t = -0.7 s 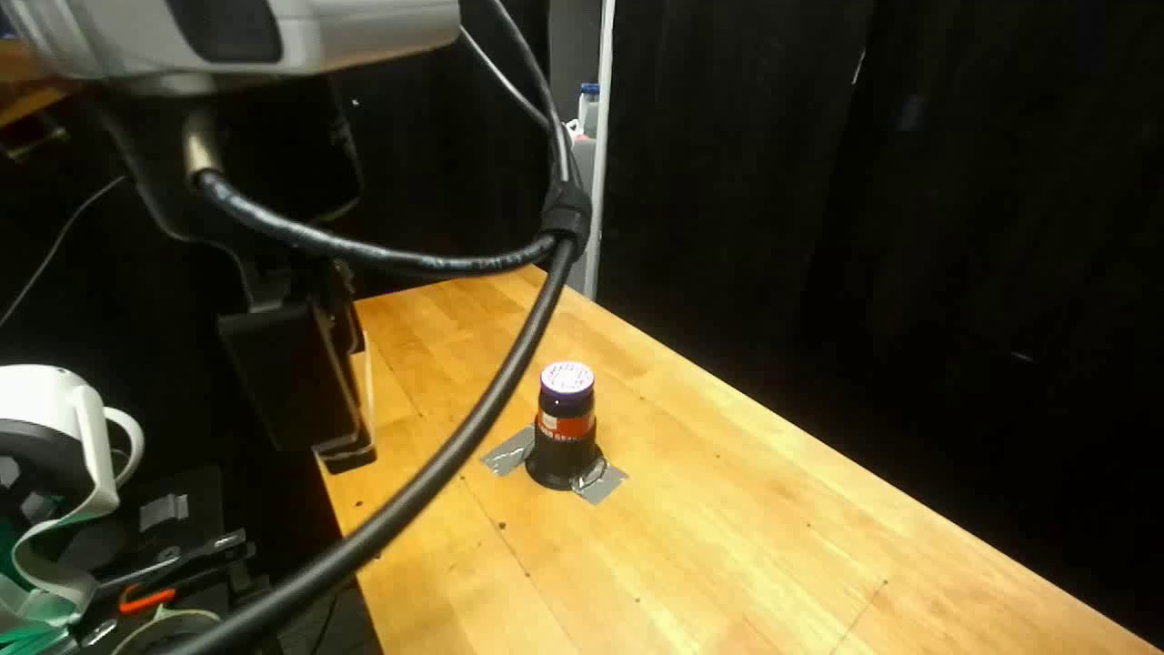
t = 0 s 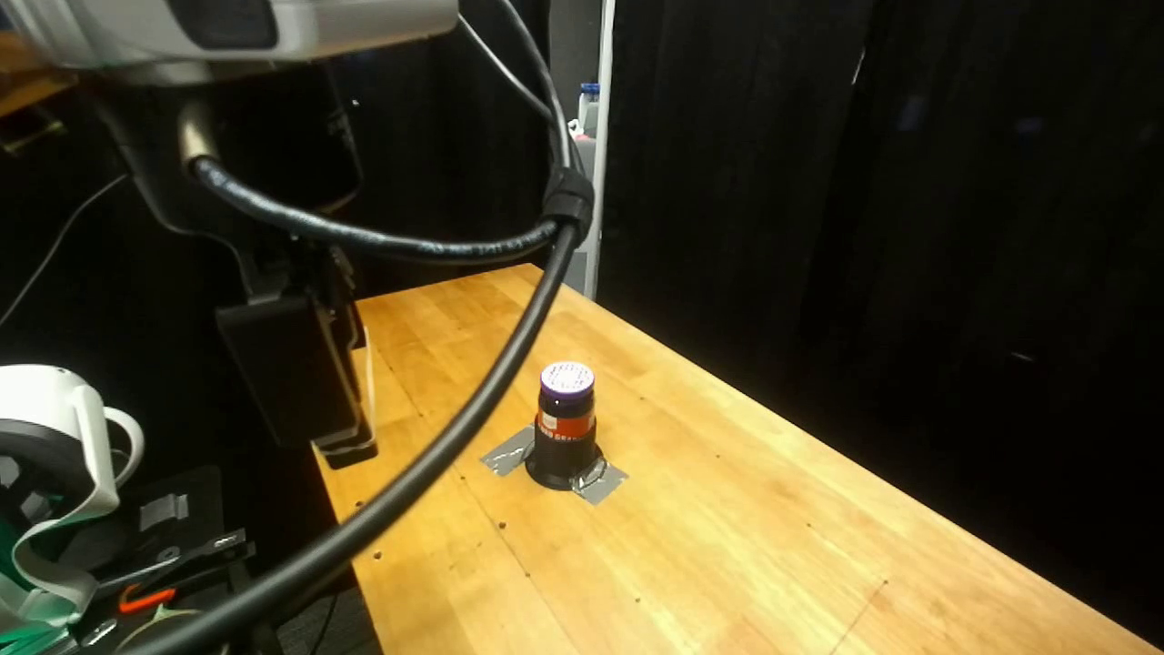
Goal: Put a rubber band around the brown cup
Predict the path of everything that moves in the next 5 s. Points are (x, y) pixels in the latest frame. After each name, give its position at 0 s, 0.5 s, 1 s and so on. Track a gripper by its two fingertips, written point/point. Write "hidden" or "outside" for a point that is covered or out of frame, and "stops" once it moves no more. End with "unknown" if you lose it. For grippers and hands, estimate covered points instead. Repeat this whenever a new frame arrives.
thin tan rubber band: (360, 391) (404, 371) (447, 351) (493, 334) (567, 353) (571, 373) (577, 385) (582, 392) (585, 396) stops
gripper: (358, 459)/(352, 355) (358, 459)/(352, 355) (393, 418)/(373, 341) (503, 361)/(474, 317) (580, 375)/(548, 341) (586, 402)/(555, 365) (593, 414)/(562, 374) (599, 408)/(567, 371) (605, 416)/(571, 379) (609, 425)/(576, 389) (608, 429)/(575, 393)

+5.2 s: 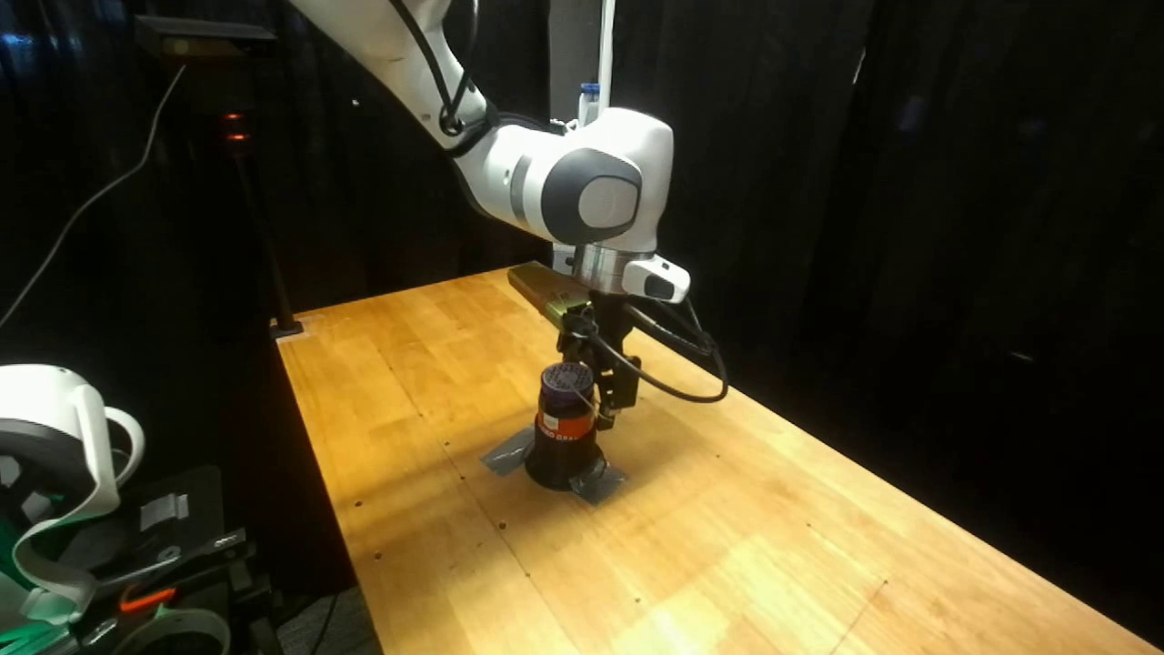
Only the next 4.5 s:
thin tan rubber band: (586, 402) (570, 393) stops
gripper: (603, 427)/(570, 391) (581, 423)/(550, 384) (565, 426)/(536, 383) (563, 412)/(538, 363) (546, 382)/(525, 332) (532, 412)/(513, 360) (527, 398)/(517, 373) (536, 389)/(529, 370) (498, 379)/(475, 336) (429, 350)/(399, 309)

